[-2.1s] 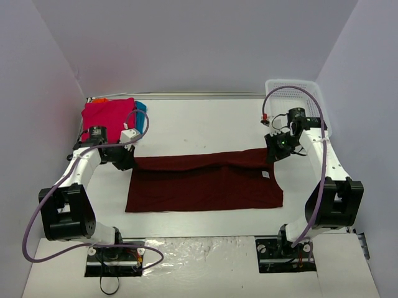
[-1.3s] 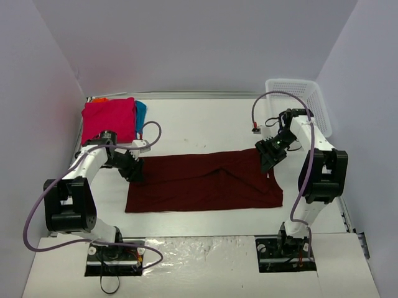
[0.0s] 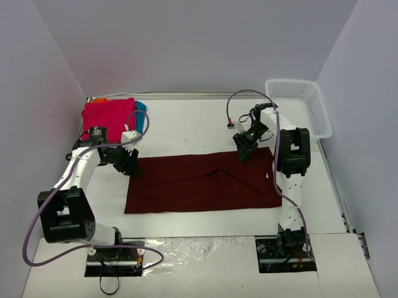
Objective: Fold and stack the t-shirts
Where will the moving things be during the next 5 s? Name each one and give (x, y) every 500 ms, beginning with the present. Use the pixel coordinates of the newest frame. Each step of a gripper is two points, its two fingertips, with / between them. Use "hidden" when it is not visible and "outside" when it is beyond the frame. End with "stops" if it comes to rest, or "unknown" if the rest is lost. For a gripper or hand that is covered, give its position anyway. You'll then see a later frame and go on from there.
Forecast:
maroon t-shirt: (205, 182) (205, 182) (205, 182) (205, 182) (205, 182) (205, 182) (205, 182) (196, 173) (185, 162) (179, 156) (179, 156)
left gripper: (130, 176)/(140, 173) (129, 175)/(139, 172) (129, 176)/(139, 172) (129, 176)/(139, 172) (128, 176)/(138, 171) (124, 177)/(135, 170) (118, 182)/(130, 171) (114, 180)/(125, 170) (111, 177)/(120, 167) (110, 175)/(119, 165) (110, 180)/(118, 167)
right gripper: (239, 161)/(243, 163) (238, 163)/(241, 165) (235, 166)/(238, 168) (229, 187)/(232, 188) (235, 191)/(238, 193) (253, 184)/(256, 186) (260, 188)/(263, 189) (248, 161)/(251, 162) (230, 128)/(234, 129) (208, 113)/(211, 114) (203, 125)/(208, 128)

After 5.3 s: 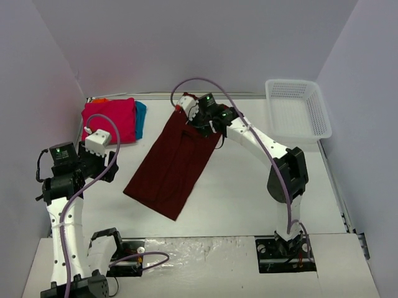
maroon t-shirt: (179, 156) (179, 156) (180, 156) (182, 156) (191, 156) (195, 156) stops
left gripper: (109, 183)/(118, 168) (109, 183)/(118, 168) (108, 184)/(117, 168) (108, 184)/(117, 168) (112, 185)/(121, 169) (115, 186)/(125, 170) stops
right gripper: (200, 132)/(207, 137) (192, 161)/(201, 166) (190, 173)/(197, 177) (193, 183)/(199, 186) (214, 180)/(218, 183) (223, 170)/(230, 176) (237, 146)/(248, 163) (253, 143)/(263, 162) (258, 153)/(266, 168) stops

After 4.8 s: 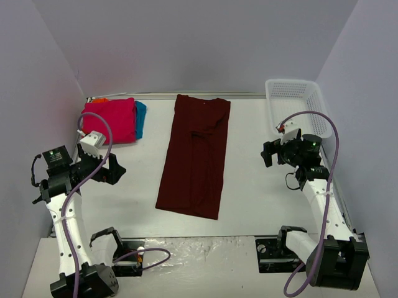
maroon t-shirt: (195, 156) (195, 156) (195, 156) (195, 156) (196, 155) (198, 154) (200, 153) (201, 150) stops
left gripper: (114, 184)/(126, 170) (114, 186)/(126, 171) (114, 186)/(126, 171) (113, 186)/(125, 171) (113, 187)/(125, 171) (113, 187)/(125, 171) (113, 187)/(125, 171) (113, 188)/(125, 171) (114, 190)/(124, 172) (112, 190)/(123, 169) (116, 178)/(134, 158)
right gripper: (261, 153)/(267, 167) (259, 155)/(268, 168) (234, 168)/(249, 173) (217, 178)/(227, 178) (215, 182)/(220, 181) (217, 184)/(222, 183) (220, 185)/(225, 185) (221, 182)/(225, 182) (220, 175)/(226, 175) (231, 162)/(243, 159) (233, 144)/(248, 157)

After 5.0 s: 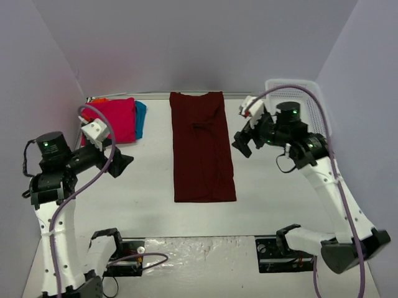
left gripper: (116, 178)/(134, 158) (151, 195)/(170, 180) (180, 212)/(182, 190) (189, 215)/(189, 183) (191, 211)/(191, 185) (186, 203)/(186, 197) (174, 192)/(175, 189) stops
right gripper: (233, 144)/(248, 157) (227, 166)/(247, 182) (240, 155)/(258, 173) (245, 150)/(260, 171) (245, 150)/(261, 171) (245, 152)/(261, 173) (242, 168)/(258, 185) (232, 189)/(250, 199) (221, 204)/(241, 207) (220, 204)/(240, 206) (222, 203)/(237, 204)

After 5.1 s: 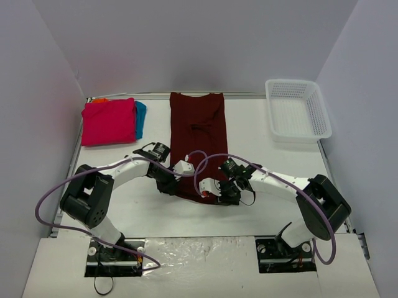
maroon t-shirt: (199, 148) (199, 148) (200, 147) (200, 147) (200, 145) (200, 142) (199, 140) stops
left gripper: (172, 194)/(174, 192) (171, 193)/(172, 190) (169, 191)/(169, 188) (168, 190)/(168, 188) (168, 180)/(169, 177) (169, 164)/(170, 162) (170, 152)/(170, 149) (171, 145)/(171, 142) (171, 143)/(173, 140) (171, 138)/(176, 135) (163, 136)/(176, 128)
right gripper: (223, 202)/(236, 204) (227, 197)/(231, 199) (231, 193)/(232, 196) (233, 189)/(234, 192) (232, 179)/(233, 182) (230, 164)/(232, 166) (229, 150)/(231, 152) (228, 143)/(230, 145) (226, 141)/(229, 143) (222, 135)/(229, 139) (224, 125)/(237, 132)

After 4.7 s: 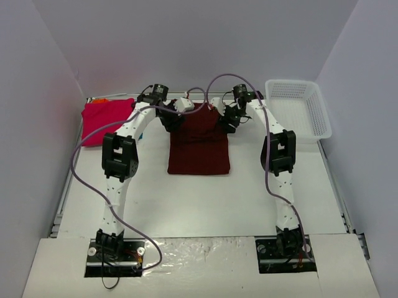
maroon t-shirt: (199, 138) (199, 138) (199, 138) (199, 138) (199, 138) (199, 138) (199, 138) (199, 138) (197, 138) (199, 151) (203, 166)
left gripper: (170, 132)/(180, 126) (159, 138)/(174, 129) (161, 159)/(177, 151) (163, 180)/(181, 172) (167, 183)/(180, 177) (170, 176)/(173, 173) (170, 176)/(173, 173) (170, 175)/(172, 172) (169, 176)/(171, 173) (167, 179)/(169, 176) (167, 182)/(167, 180)
right gripper: (220, 126)/(232, 133) (228, 125)/(241, 132) (227, 143)/(240, 151) (225, 161)/(239, 170) (223, 166)/(237, 174) (222, 166)/(235, 175) (221, 171)/(234, 179) (222, 175)/(232, 181) (224, 171)/(228, 173) (230, 174)/(233, 176) (237, 178)/(239, 180)

